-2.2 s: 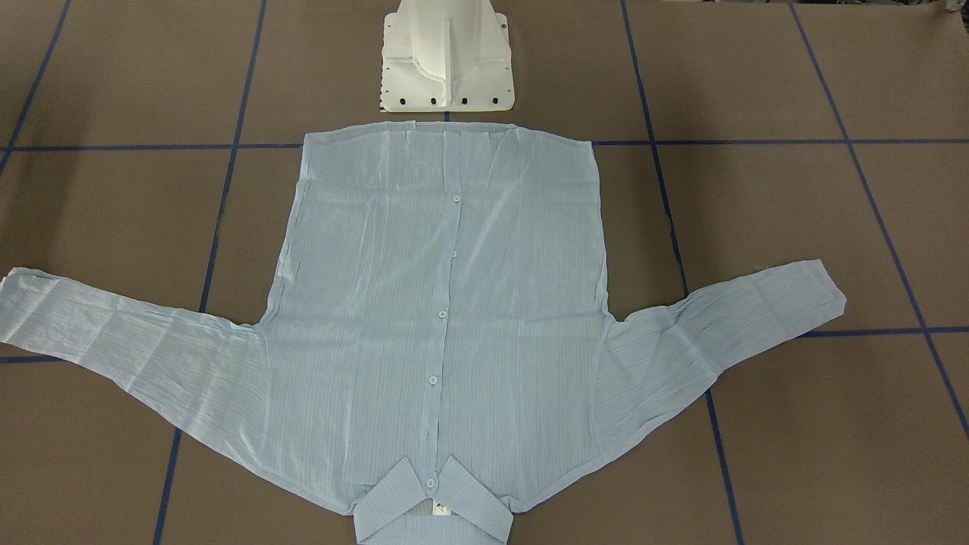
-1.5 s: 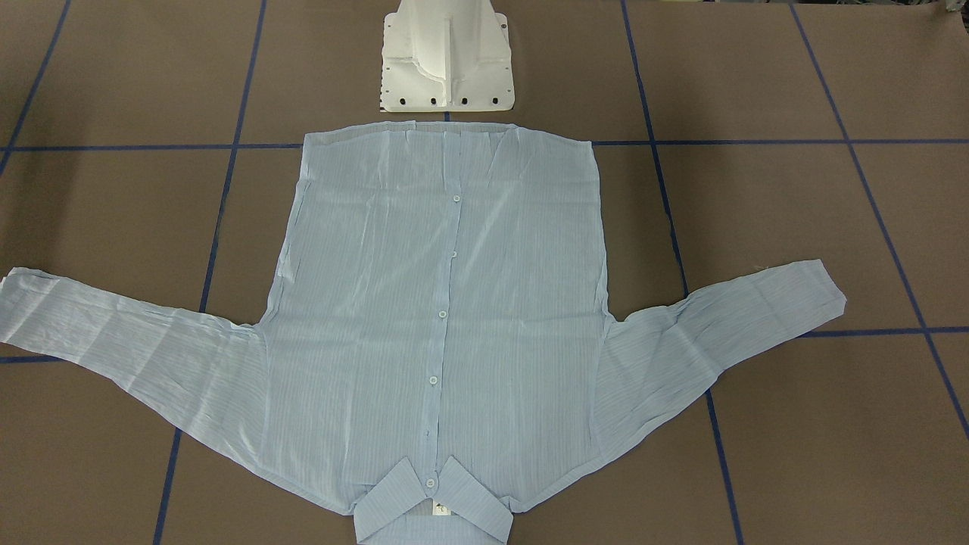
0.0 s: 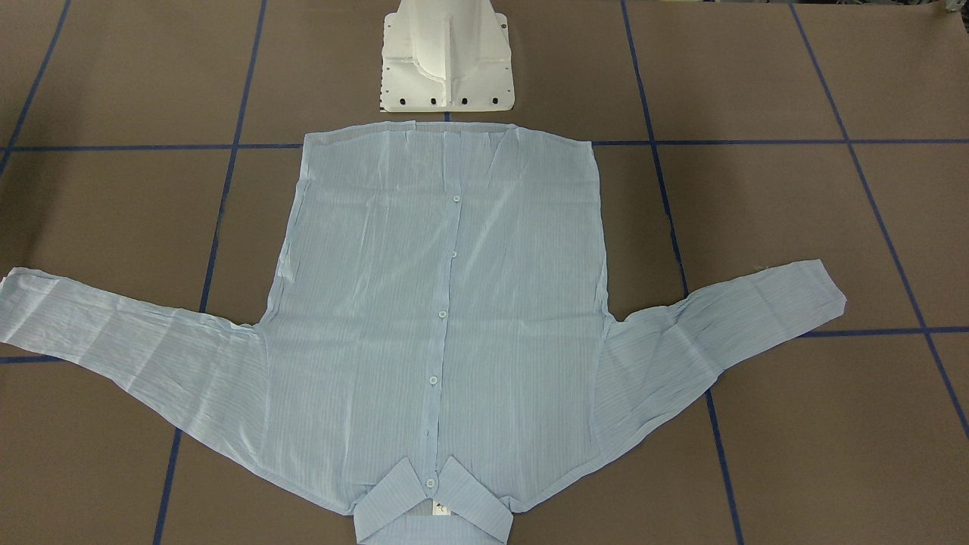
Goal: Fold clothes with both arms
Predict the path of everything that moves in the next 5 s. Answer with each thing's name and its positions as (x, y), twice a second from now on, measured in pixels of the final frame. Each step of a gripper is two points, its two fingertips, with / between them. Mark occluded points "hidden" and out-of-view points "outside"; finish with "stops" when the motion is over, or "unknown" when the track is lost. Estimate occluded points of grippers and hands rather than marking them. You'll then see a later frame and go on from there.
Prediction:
light blue button-up shirt: (431, 327) (431, 327) (431, 327) (431, 327) (432, 327) (439, 328) (446, 328) (453, 329) (459, 327) (465, 326) (468, 325)
robot's right gripper: outside outside outside (8, 313)/outside (8, 317)/outside outside (7, 334)/(6, 334) (173, 353)/(172, 353) (368, 346)/(367, 346) (477, 333)/(476, 333) (531, 322)/(517, 324)

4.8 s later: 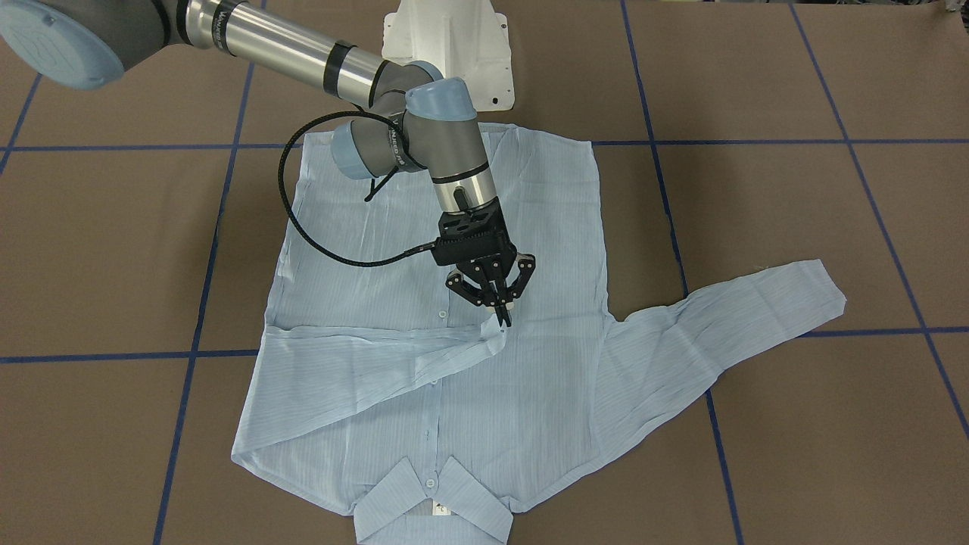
robot's left gripper: outside outside outside outside/(942, 221) (922, 269)/(869, 255) (842, 277)/(811, 272) (825, 274)/(795, 269) (827, 265)/(797, 262) (823, 264)/(794, 260) (818, 265)/(800, 263) (813, 260)/(812, 260)
robot's right gripper: (507, 325)/(505, 325) (561, 318)/(519, 324) (524, 350)/(462, 349) (314, 374)/(244, 376) (55, 350)/outside outside outside stops

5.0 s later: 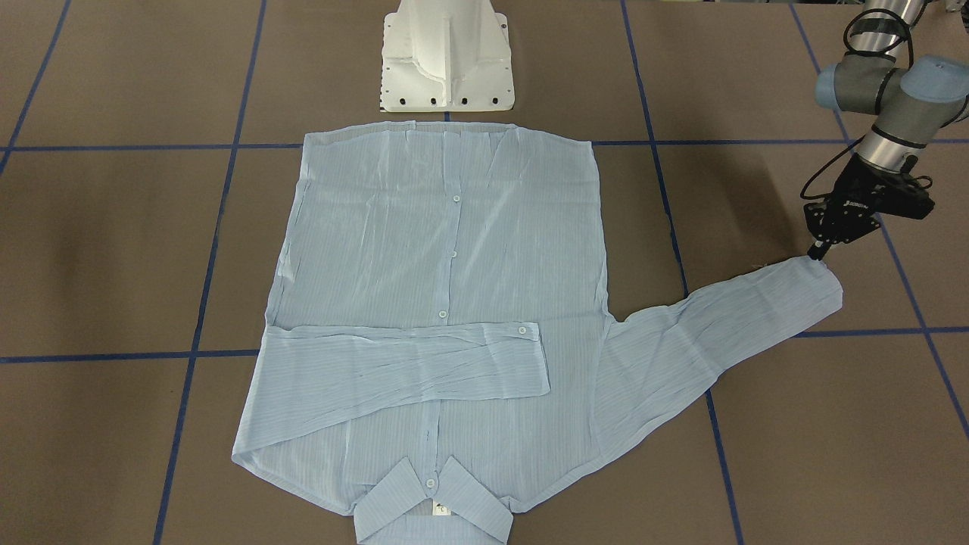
light blue button-up shirt: (468, 325) (467, 325) (459, 325) (447, 325) (439, 325) stops
robot's left gripper: (813, 259)/(813, 259) (803, 253)/(802, 253) (698, 286)/(698, 286) (526, 276)/(525, 276) (431, 272)/(431, 272) (405, 278)/(404, 277) (375, 273)/(374, 272) (380, 261)/(335, 242) (454, 279)/(403, 257) (560, 233)/(508, 210) (624, 186)/(574, 171)
robot's right gripper: outside outside outside outside outside outside outside outside (37, 282)/outside (206, 217)/(145, 215) (266, 161)/(216, 161)

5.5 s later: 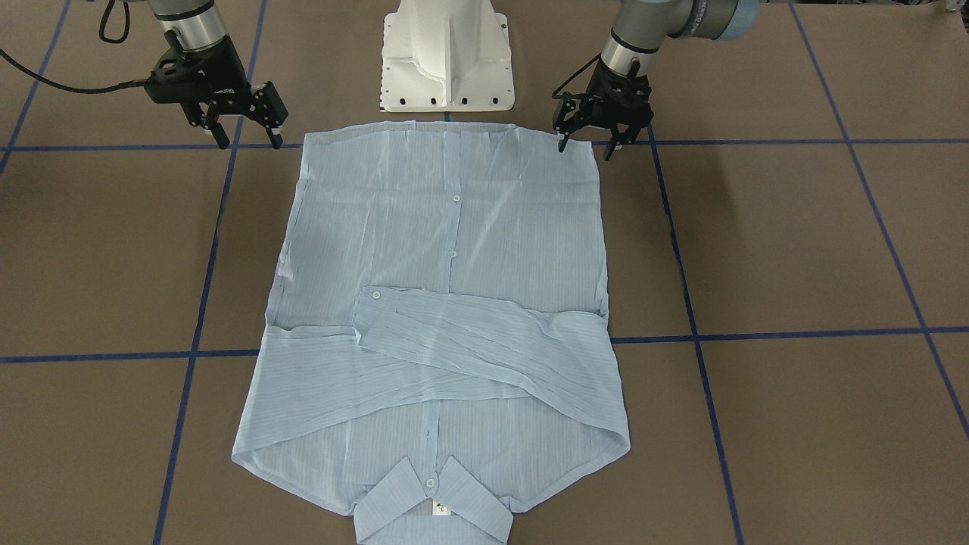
robot's left gripper: (605, 159)/(562, 150) (597, 157)/(575, 154) (595, 154)/(576, 152) (591, 152)/(576, 151) (590, 151)/(577, 150) (591, 152)/(579, 151) (590, 153)/(580, 152) (583, 151)/(583, 151) (575, 149)/(575, 149) stops
robot's right gripper: (278, 148)/(229, 148) (278, 147)/(229, 148) (279, 148)/(230, 148) (280, 148)/(231, 148) (280, 147)/(231, 148) (281, 147)/(232, 147) (283, 146)/(234, 147) (282, 144)/(233, 144) (293, 136)/(251, 135) (299, 136)/(267, 135) (321, 143)/(293, 143)

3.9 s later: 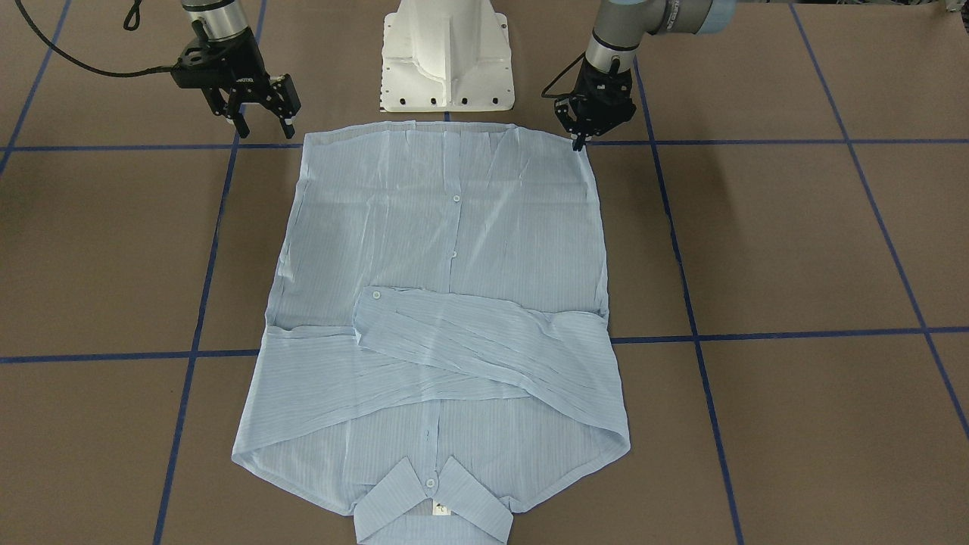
light blue button-up shirt: (438, 325) (438, 325) (438, 325) (438, 325) (438, 325) (438, 325) (437, 306) (435, 256) (433, 207) (433, 224) (434, 256)
robot's left gripper: (576, 149)/(576, 149) (576, 152)/(575, 152) (576, 155)/(575, 155) (576, 155)/(576, 155) (576, 155)/(576, 155) (576, 154)/(576, 154) (572, 148)/(571, 148) (559, 100)/(559, 100) outside (564, 36)/(563, 36) (596, 131)/(596, 131)
robot's right gripper: (292, 136)/(248, 136) (298, 135)/(265, 134) (319, 142)/(290, 142) (322, 144)/(297, 144) (318, 144)/(301, 144) (319, 142)/(308, 142) (312, 141)/(312, 141) (289, 76)/(289, 76) (267, 9)/(267, 9) (283, 53)/(283, 53) (280, 113)/(280, 113)

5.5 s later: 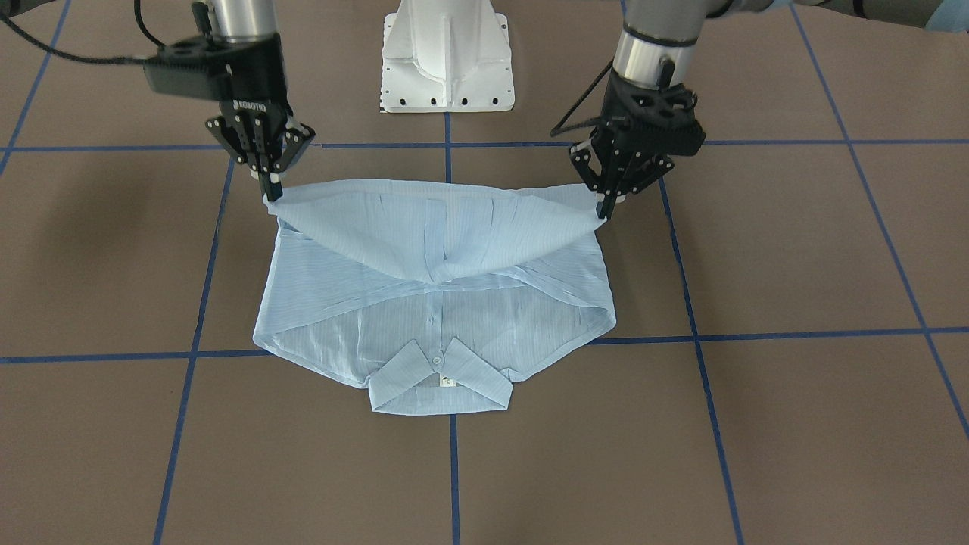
light blue button-up shirt: (436, 286) (436, 292) (438, 293) (439, 294) (439, 294) (439, 294) (439, 294) (466, 298) (498, 302) (538, 339) (572, 374)
robot's left gripper: (603, 215)/(603, 215) (608, 319)/(608, 319) (617, 347)/(617, 347) (618, 346)/(617, 346) (618, 297)/(575, 292) (607, 223)/(560, 213) (591, 213)/(557, 205) (572, 207)/(572, 207) (654, 261)/(654, 261) (724, 376)/(724, 376) (741, 482)/(741, 482)
robot's right gripper: (275, 201)/(275, 201) (262, 314)/(262, 314) (264, 345)/(264, 345) (274, 345)/(263, 342) (293, 326)/(240, 315) (290, 316)/(236, 307) (292, 316)/(237, 306) (293, 316)/(238, 307) (295, 316)/(241, 306) (304, 311)/(250, 301) (311, 307)/(257, 298)

